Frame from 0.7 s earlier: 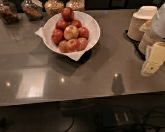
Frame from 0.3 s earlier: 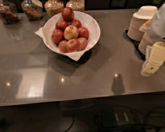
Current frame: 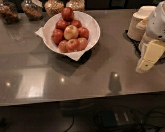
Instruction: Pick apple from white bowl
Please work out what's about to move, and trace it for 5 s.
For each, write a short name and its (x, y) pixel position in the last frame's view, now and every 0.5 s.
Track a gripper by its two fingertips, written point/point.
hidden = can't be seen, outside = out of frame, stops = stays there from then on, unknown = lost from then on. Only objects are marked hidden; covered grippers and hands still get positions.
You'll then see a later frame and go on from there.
robot gripper with yellow fingers: (140, 71)/(139, 65) (121, 59)/(120, 54) (101, 47)/(101, 42) (83, 39)/(84, 35) (77, 37)/(78, 32) (73, 35)/(74, 31) (66, 32)/(67, 28) (63, 28)/(65, 25) (62, 29)/(64, 25) (61, 31)/(63, 27) (60, 34)/(62, 29)

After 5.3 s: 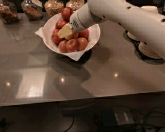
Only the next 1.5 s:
robot gripper with yellow fingers: (60, 36)/(62, 31) (62, 38)/(64, 32) (65, 38)/(67, 32) (67, 38)/(68, 31)

